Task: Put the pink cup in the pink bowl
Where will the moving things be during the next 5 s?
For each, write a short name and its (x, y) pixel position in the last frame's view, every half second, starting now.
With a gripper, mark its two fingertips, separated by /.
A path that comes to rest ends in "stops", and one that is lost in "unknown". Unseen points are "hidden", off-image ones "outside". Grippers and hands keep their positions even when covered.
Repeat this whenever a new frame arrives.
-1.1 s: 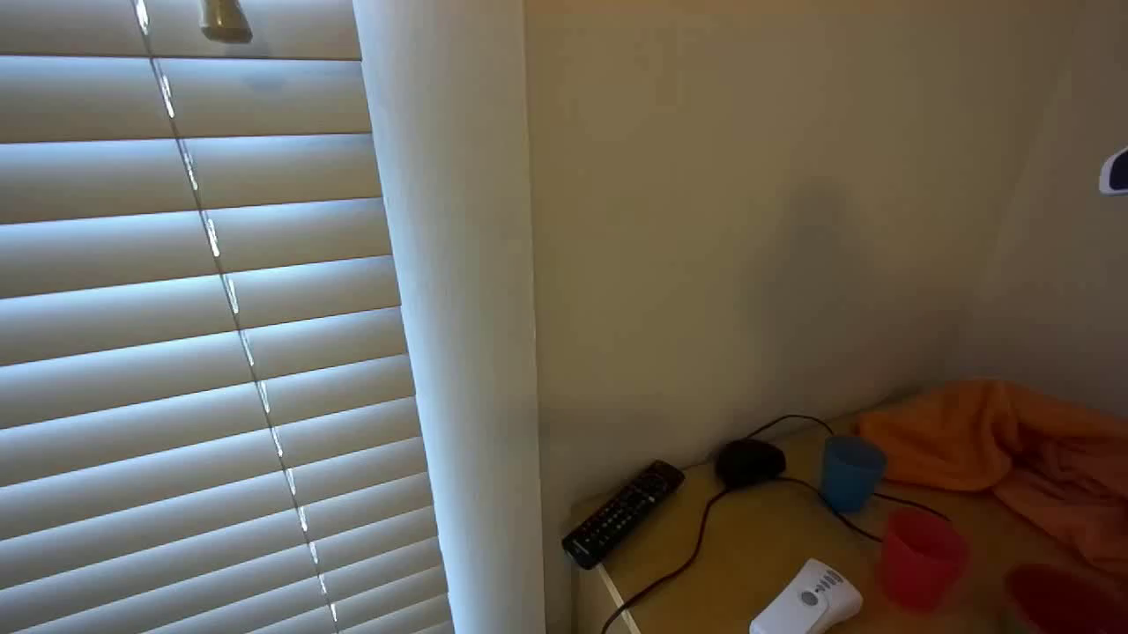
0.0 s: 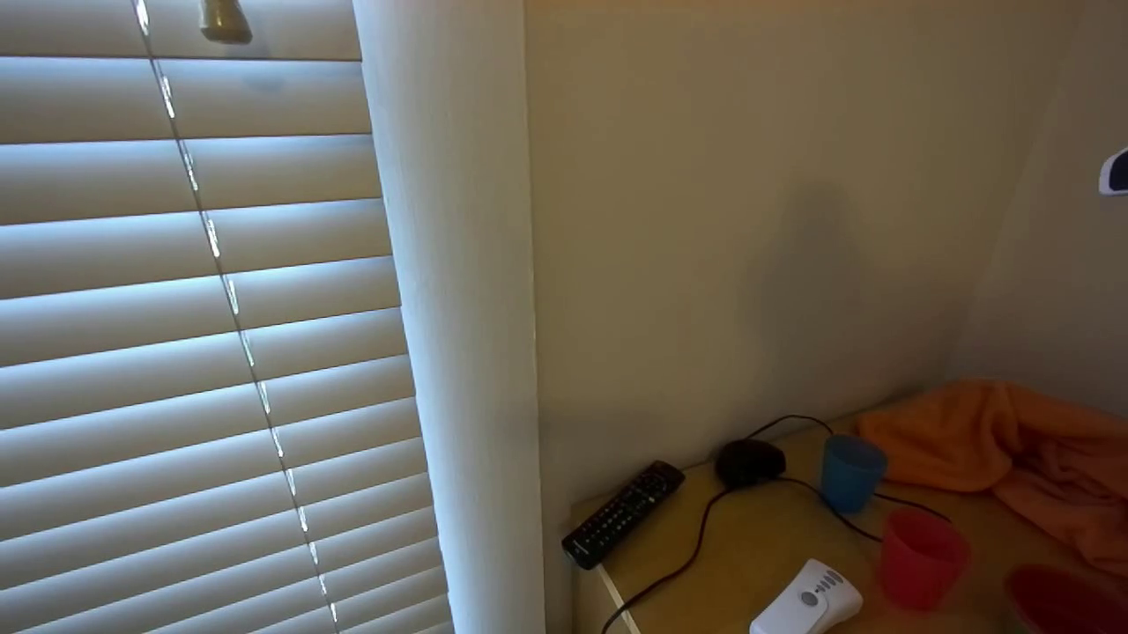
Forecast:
pink cup: (922, 560) (922, 560) (922, 560) (922, 560) (922, 560) (922, 560) (918, 556) (935, 519) (1032, 515) (1095, 553) (1084, 578)
gripper: outside outside outside (950, 502)/(1042, 503) (932, 533)/(1014, 531) (936, 550)/(987, 549) (942, 546)/(950, 548) (964, 505)/(973, 508) outside outside outside

